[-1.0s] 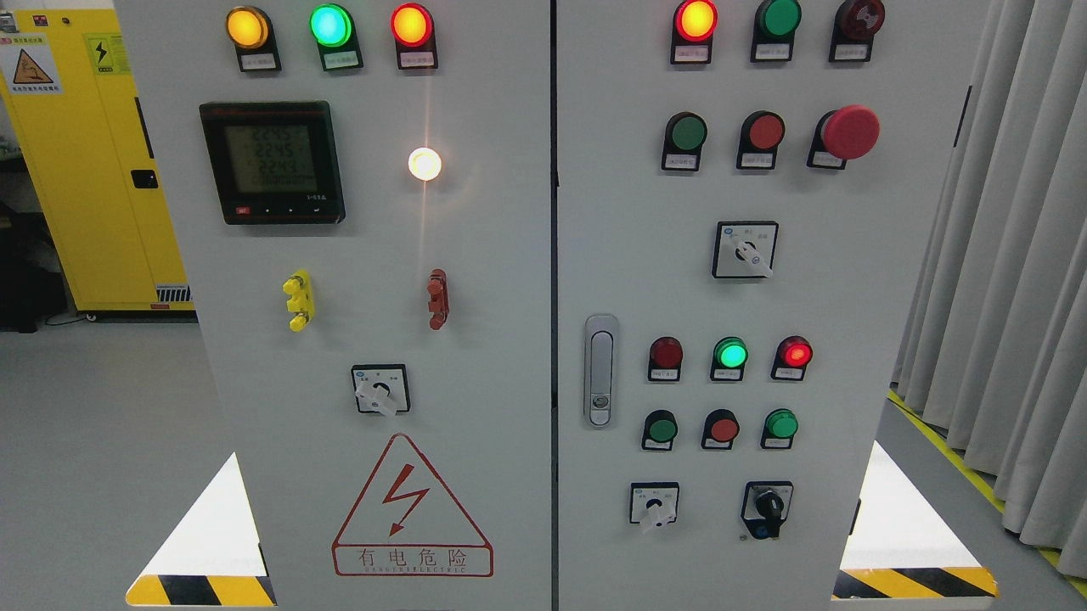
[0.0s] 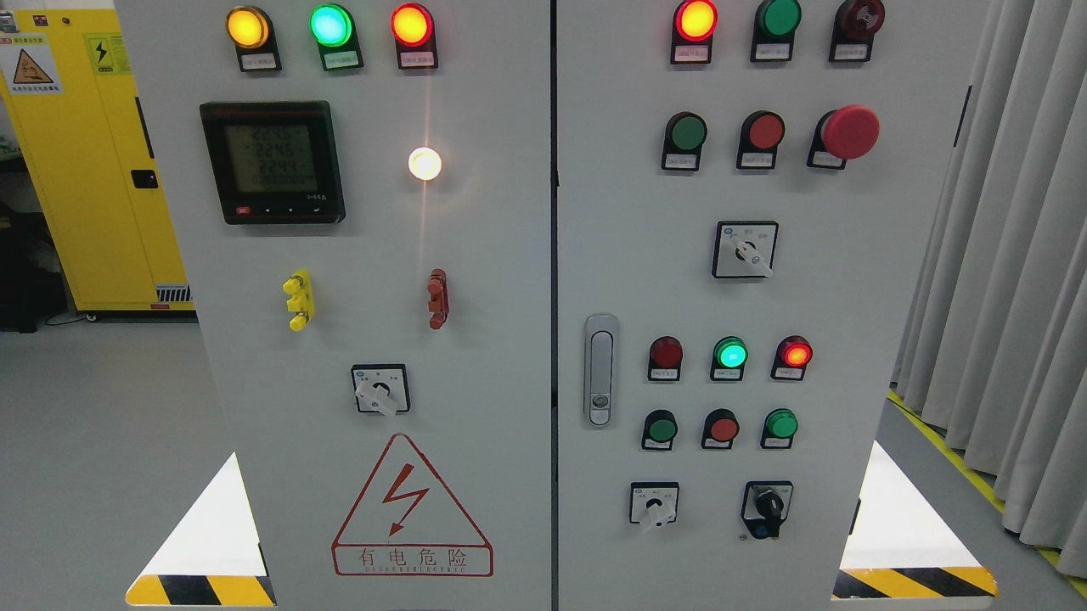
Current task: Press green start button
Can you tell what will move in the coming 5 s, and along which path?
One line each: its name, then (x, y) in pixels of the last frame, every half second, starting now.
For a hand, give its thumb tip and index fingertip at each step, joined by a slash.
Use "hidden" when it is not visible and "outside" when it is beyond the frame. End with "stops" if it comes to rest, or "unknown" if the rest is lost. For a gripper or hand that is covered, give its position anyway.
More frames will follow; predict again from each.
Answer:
robot hand: outside outside outside outside outside outside (676, 609)/(679, 540) (674, 598)/(677, 482) (673, 570)/(675, 457) (670, 556)/(672, 445) (665, 551)/(668, 443)

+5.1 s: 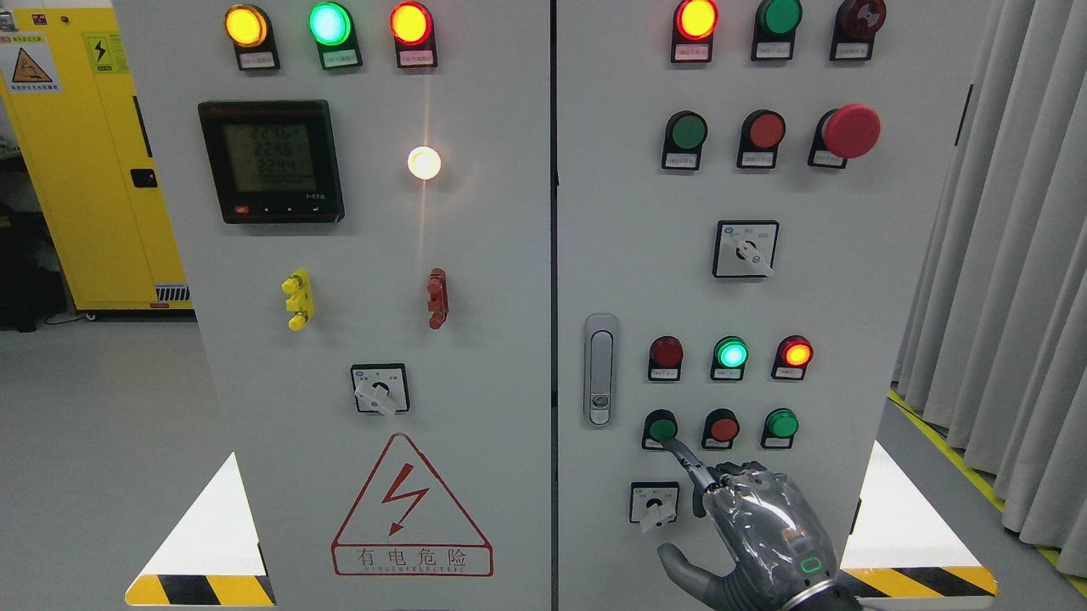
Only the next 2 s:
robot's right hand: (679, 534) (678, 529) (679, 521) (675, 532) (654, 518)

